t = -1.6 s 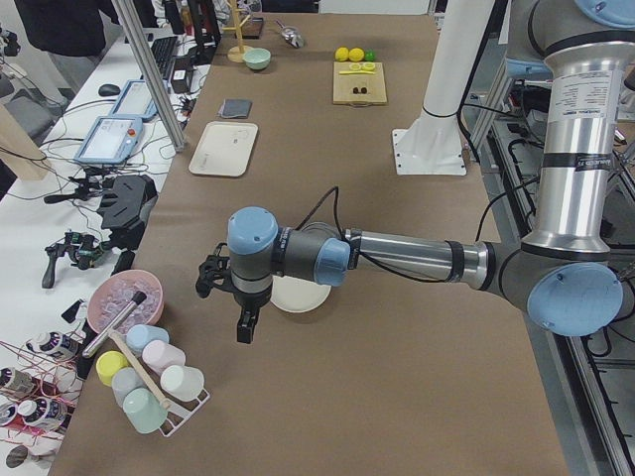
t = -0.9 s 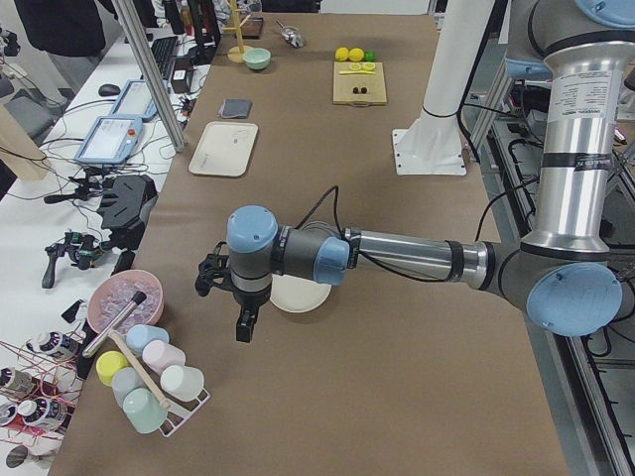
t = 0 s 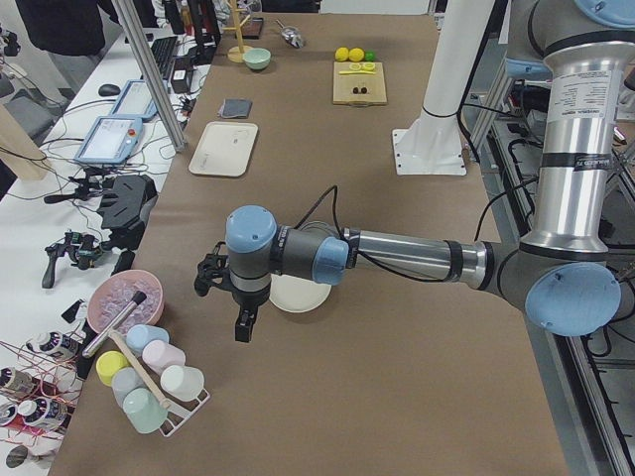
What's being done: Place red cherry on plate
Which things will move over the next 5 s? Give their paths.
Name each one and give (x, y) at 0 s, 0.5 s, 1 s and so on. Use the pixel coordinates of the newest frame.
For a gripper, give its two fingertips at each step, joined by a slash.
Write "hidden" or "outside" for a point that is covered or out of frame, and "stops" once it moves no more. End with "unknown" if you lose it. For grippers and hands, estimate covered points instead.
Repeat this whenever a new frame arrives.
round cream plate: (299, 285) (299, 285) (299, 285) (299, 285) (299, 285) (299, 285) (299, 285) (299, 285) (293, 278) (287, 270) (283, 255)
robot's left gripper: (246, 338)/(257, 303) (247, 338)/(257, 304) (247, 339)/(257, 305) (248, 338)/(258, 304) (248, 334)/(259, 300) (247, 314)/(257, 283) (266, 313)/(275, 284) (284, 321)/(293, 294) (290, 317)/(294, 304) (289, 308)/(290, 306) (265, 282)/(265, 281)

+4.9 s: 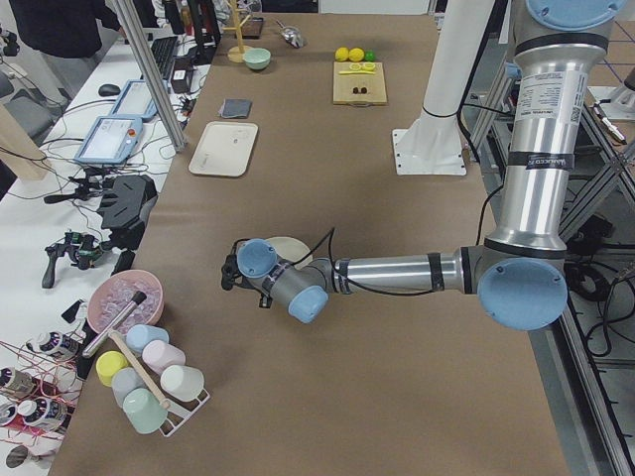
round cream plate: (282, 264) (288, 220) (294, 177) (301, 139) (309, 143) (315, 146) stops
robot's left gripper: (271, 291)/(272, 289) (251, 227)/(251, 225) (279, 168)/(279, 167) (308, 158)/(308, 157) (318, 161)/(318, 160) (319, 163)/(319, 162) (318, 165)/(317, 158) (299, 170)/(299, 149) (271, 171)/(274, 150) (263, 175)/(270, 154) (262, 178)/(269, 158)
robot's right gripper: (315, 8)/(317, 0) (316, 8)/(317, 0) (316, 8)/(318, 0) (315, 8)/outside (310, 13)/(314, 6) (314, 22)/(319, 15) (317, 34)/(323, 27) (326, 53)/(332, 46) (344, 78)/(348, 69) (358, 88)/(360, 78) (360, 91)/(362, 81)

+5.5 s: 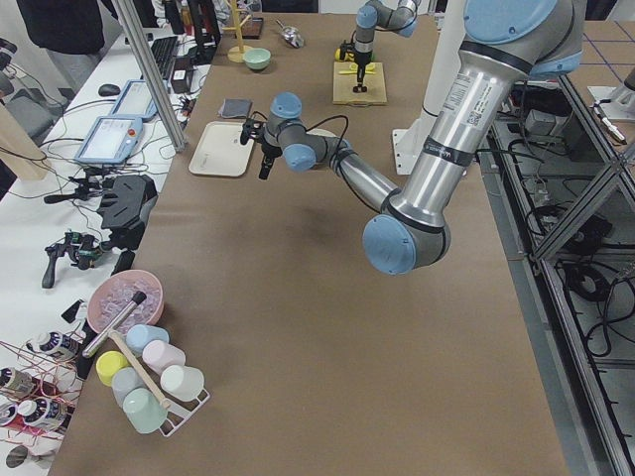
dark red cherry pair: (359, 89) (353, 87) (346, 91) (333, 112) (320, 132) (316, 143) stops
robot's left gripper: (262, 179)/(269, 158) (262, 178)/(269, 158) (260, 184)/(267, 164) (246, 216)/(257, 196) (237, 249)/(252, 228) (240, 259)/(253, 237) (243, 272)/(256, 249) (244, 296)/(259, 269) (256, 314)/(268, 283) (260, 325)/(270, 293) (259, 328)/(269, 295)
robot's right gripper: (359, 89)/(359, 88) (355, 83)/(355, 83) (343, 90)/(343, 90) (325, 112)/(325, 112) (315, 131)/(315, 131) (314, 145)/(314, 143) (307, 140)/(311, 130) (290, 95)/(293, 83) (287, 38)/(288, 29) (304, 16)/(304, 7) (309, 12)/(310, 4)

